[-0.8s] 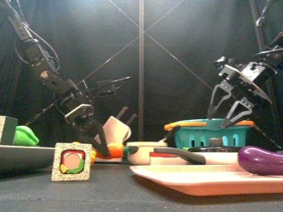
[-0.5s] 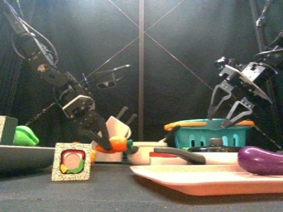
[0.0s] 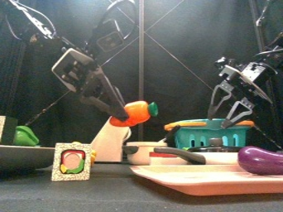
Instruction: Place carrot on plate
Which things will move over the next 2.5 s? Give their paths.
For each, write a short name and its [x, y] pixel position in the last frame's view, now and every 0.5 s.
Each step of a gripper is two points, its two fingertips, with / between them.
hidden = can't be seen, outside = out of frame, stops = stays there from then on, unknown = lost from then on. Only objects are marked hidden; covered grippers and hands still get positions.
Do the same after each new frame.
orange toy carrot: [134, 113] [162, 114] [180, 130] [195, 143] [182, 162] [181, 162]
left gripper: [125, 120]/[127, 113] [149, 123]/[152, 113] [168, 141]/[169, 131] [183, 155]/[183, 144] [183, 155]/[180, 149] [193, 131]/[188, 134]

